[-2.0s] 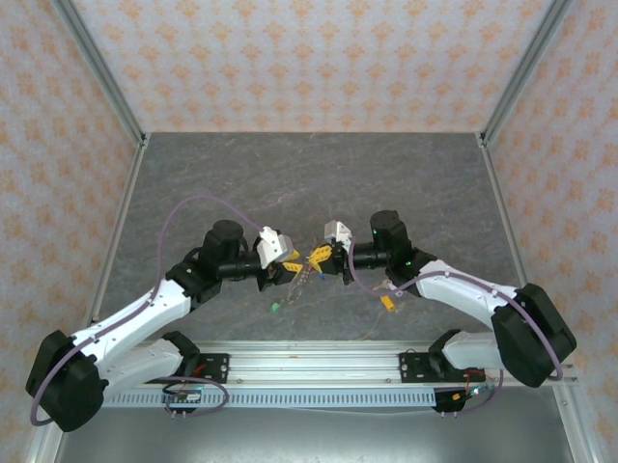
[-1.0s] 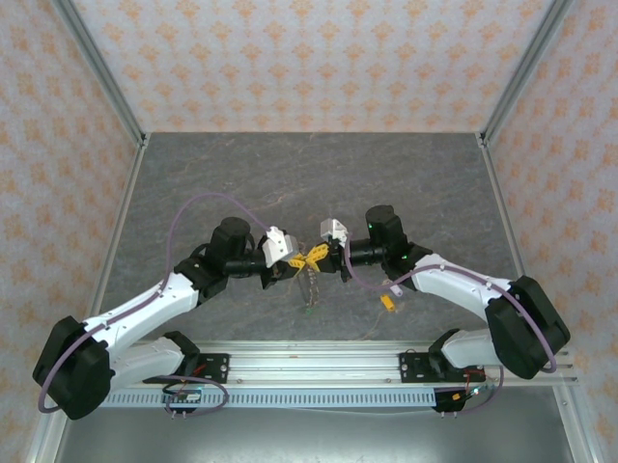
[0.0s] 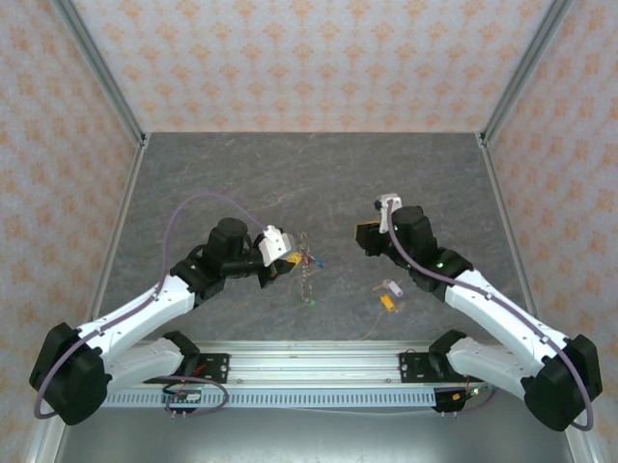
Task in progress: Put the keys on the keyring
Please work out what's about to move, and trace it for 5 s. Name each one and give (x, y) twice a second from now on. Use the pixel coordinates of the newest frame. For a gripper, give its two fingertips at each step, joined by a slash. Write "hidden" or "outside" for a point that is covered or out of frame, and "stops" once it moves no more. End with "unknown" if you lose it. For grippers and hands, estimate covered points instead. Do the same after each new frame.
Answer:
robot's right gripper: (358, 227)/(364, 225) (388, 272)/(397, 275) (388, 275)/(395, 276) (388, 276)/(393, 277) stops

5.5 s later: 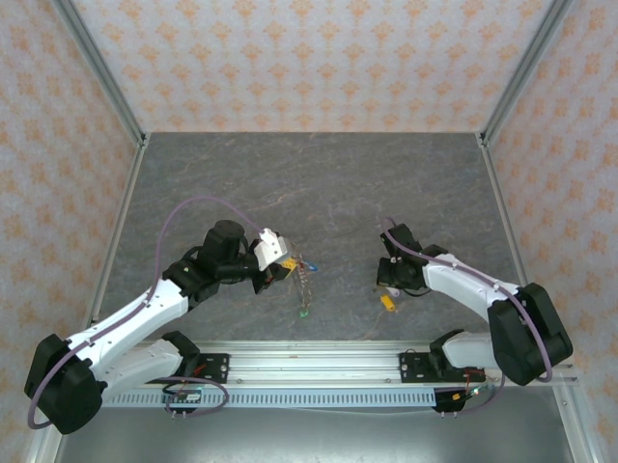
metal keyring holder with rings: (301, 274) (304, 279) (311, 282) (315, 283) (314, 281) (314, 280) (314, 279) (314, 281) (316, 283) stops
key with green tag: (303, 313) (306, 313) (316, 317) (321, 318) (317, 317) (314, 315) (312, 313) (318, 313) (322, 316) (319, 321) (314, 325)
key with lilac tag: (391, 287) (366, 266) (341, 266) (329, 272) (324, 270) (319, 268) (318, 267) (319, 264) (323, 266) (322, 272) (317, 274)
robot's left gripper: (295, 265)/(295, 265) (297, 266)/(297, 266) (306, 270)/(306, 270) (307, 270)/(307, 270) (309, 266)/(309, 266) (310, 266)/(310, 266) (310, 266)/(310, 266) (309, 266)/(309, 266) (310, 268)/(310, 268) (309, 273)/(309, 273) (310, 275)/(310, 275)
robot's right gripper: (389, 278)/(389, 278) (364, 251)/(364, 251) (340, 262)/(340, 262) (326, 267)/(326, 267) (321, 266)/(321, 266) (316, 263)/(316, 263) (315, 261)/(315, 261) (320, 258)/(320, 258) (324, 264)/(326, 260) (320, 270)/(322, 263) (316, 274)/(317, 268)

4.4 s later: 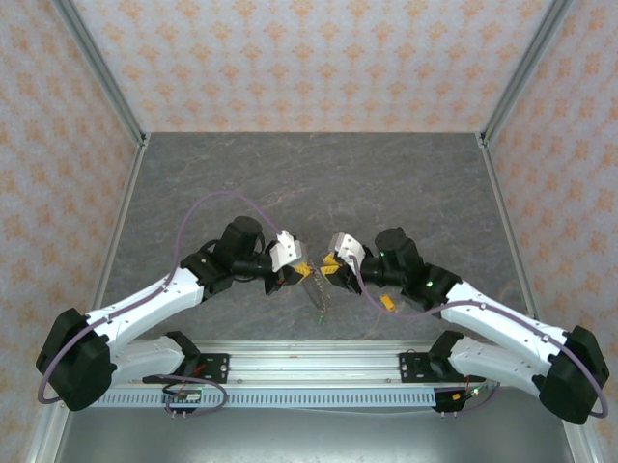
key with green tag: (320, 320) (315, 325) (310, 324) (305, 322) (311, 323) (311, 322) (314, 320) (317, 318) (312, 318) stops
robot's right gripper: (322, 269)/(325, 262) (316, 274)/(317, 267) stops

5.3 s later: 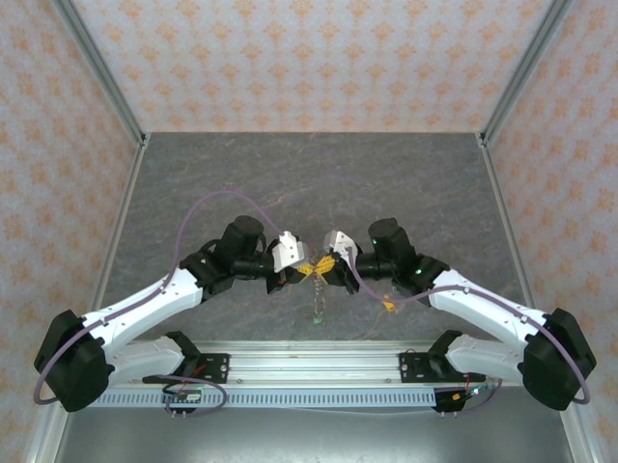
key with green tag: (317, 320) (328, 312) (313, 314) (299, 317) (313, 320) (321, 317) (310, 319) (299, 317) (310, 318) (323, 315) (324, 316)

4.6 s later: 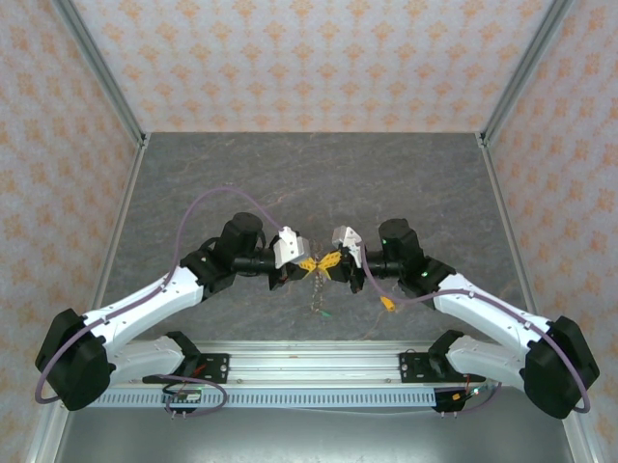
key with green tag: (325, 313) (324, 317) (322, 320) (315, 322) (311, 318) (309, 315) (308, 316) (307, 317) (307, 317) (314, 315) (312, 314)

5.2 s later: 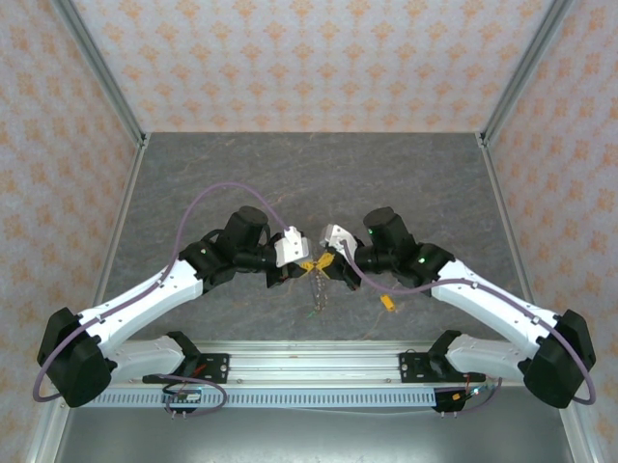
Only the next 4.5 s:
key with green tag: (312, 313) (314, 313) (309, 315) (316, 314) (327, 313) (329, 310) (319, 306) (319, 310) (322, 304) (326, 304)

